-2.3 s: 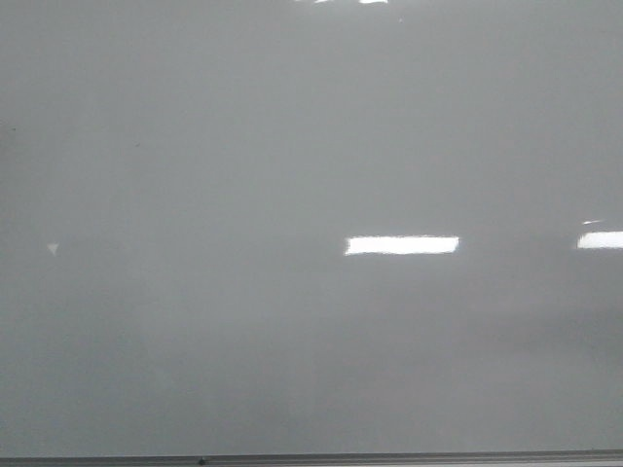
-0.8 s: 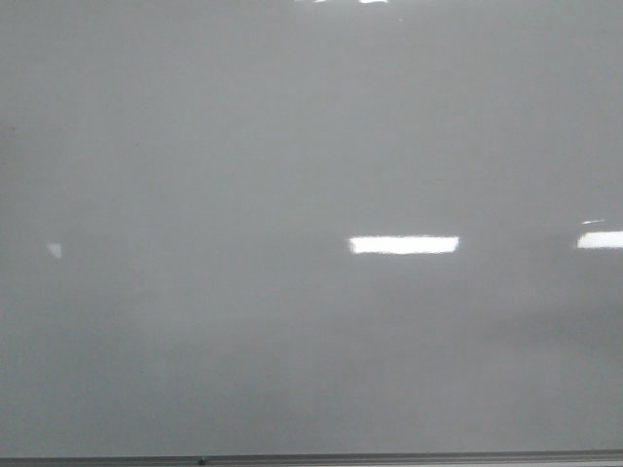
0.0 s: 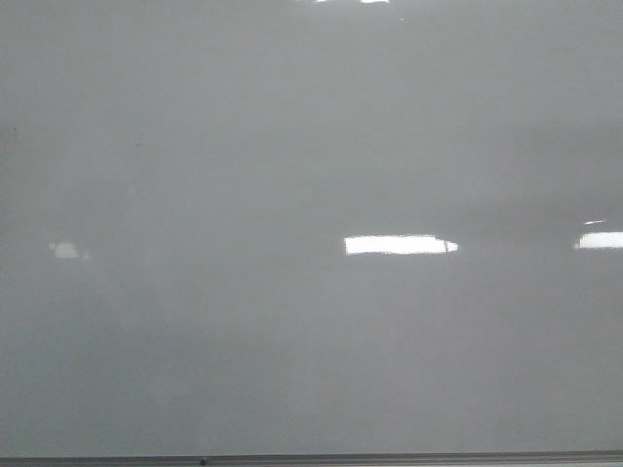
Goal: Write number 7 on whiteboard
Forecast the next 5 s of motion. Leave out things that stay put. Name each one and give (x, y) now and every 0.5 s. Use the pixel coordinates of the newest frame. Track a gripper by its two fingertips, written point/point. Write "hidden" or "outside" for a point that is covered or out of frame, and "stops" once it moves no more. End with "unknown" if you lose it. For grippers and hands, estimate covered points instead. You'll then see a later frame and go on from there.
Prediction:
black whiteboard marker with taped red piece: hidden hidden hidden hidden hidden (3, 113) (102, 79) (204, 60) (208, 58) (206, 72) (256, 61)
left black gripper: outside outside outside outside outside outside (115, 150)/(134, 119) (216, 144)/(241, 107) (219, 142)/(243, 105) (222, 157)/(249, 117) outside
right black gripper: outside outside outside outside outside outside outside (394, 60)/(349, 31) (276, 15)/(257, 2) (305, 20)/(278, 2) (346, 17)/(321, 1)

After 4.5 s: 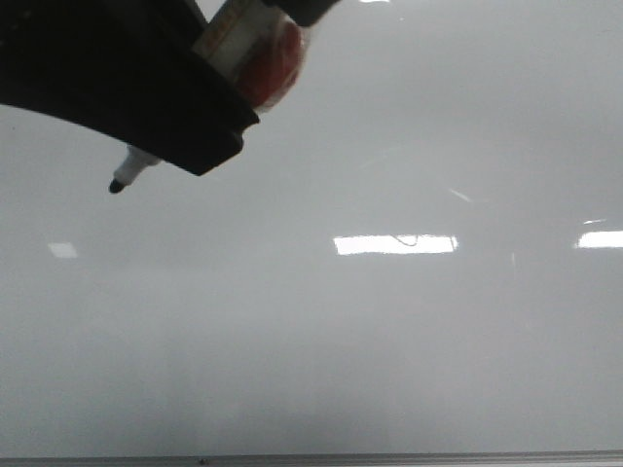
black whiteboard marker with taped red piece: (206, 72) (256, 61) (305, 51) (247, 4) (248, 37) (284, 36) (319, 35) (312, 124) (225, 106) (138, 66) (71, 56)
left black gripper: (222, 158)/(249, 117) outside outside outside outside outside outside outside outside outside (72, 213)/(87, 146)
right black gripper: (306, 20)/(278, 2) (346, 17)/(322, 1) (385, 15)/(364, 1) outside (272, 23)/(259, 13) (310, 23)/(297, 12) (348, 23)/(334, 11) (339, 114)/(323, 98) (291, 80)/(257, 59) (245, 27)/(208, 8) (203, 13)/(175, 0)

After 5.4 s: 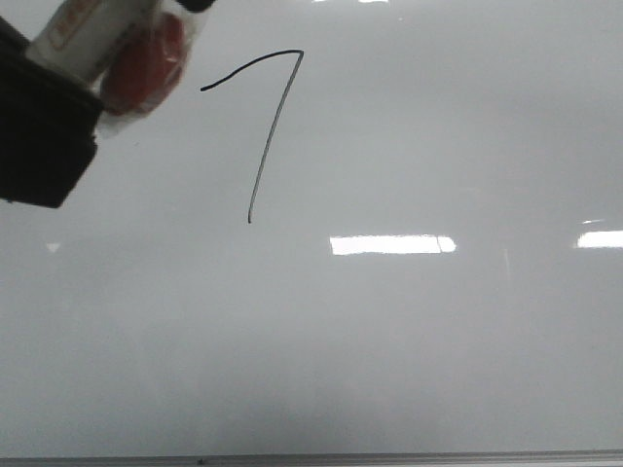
black whiteboard marker with taped red piece: (68, 47) (29, 66) hidden hidden hidden hidden hidden hidden hidden hidden hidden

